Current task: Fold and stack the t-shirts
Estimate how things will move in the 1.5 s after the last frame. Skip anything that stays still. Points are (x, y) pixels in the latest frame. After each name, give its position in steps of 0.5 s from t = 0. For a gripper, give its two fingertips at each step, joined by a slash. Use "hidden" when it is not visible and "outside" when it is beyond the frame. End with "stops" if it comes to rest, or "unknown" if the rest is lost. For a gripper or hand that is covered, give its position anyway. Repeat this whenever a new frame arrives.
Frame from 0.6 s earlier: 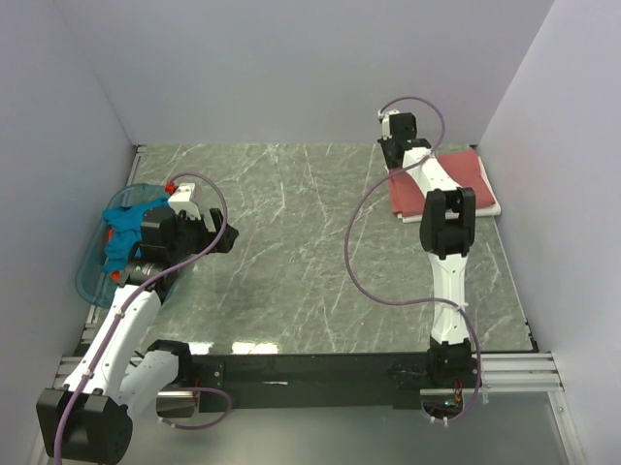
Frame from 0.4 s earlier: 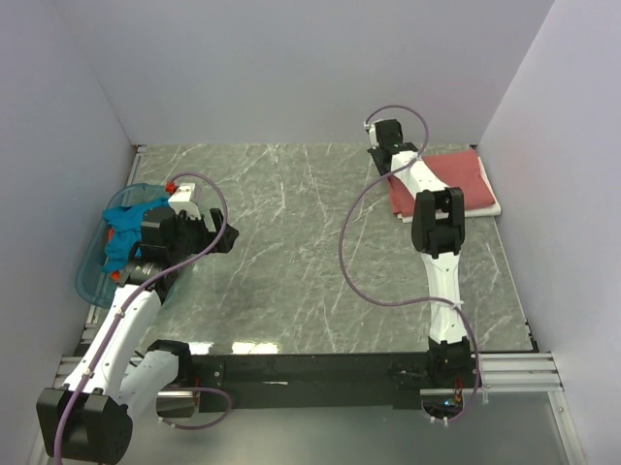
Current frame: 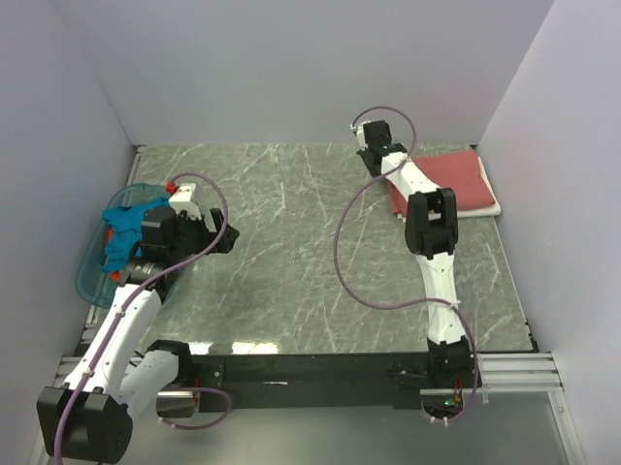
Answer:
robot's left gripper: (209, 231)/(237, 232) (203, 227)/(233, 228) (176, 221)/(210, 218) (174, 224)/(209, 220)
robot's right gripper: (379, 170)/(379, 170) (366, 174)/(367, 173) (404, 207)/(436, 194) (429, 209)/(466, 212)

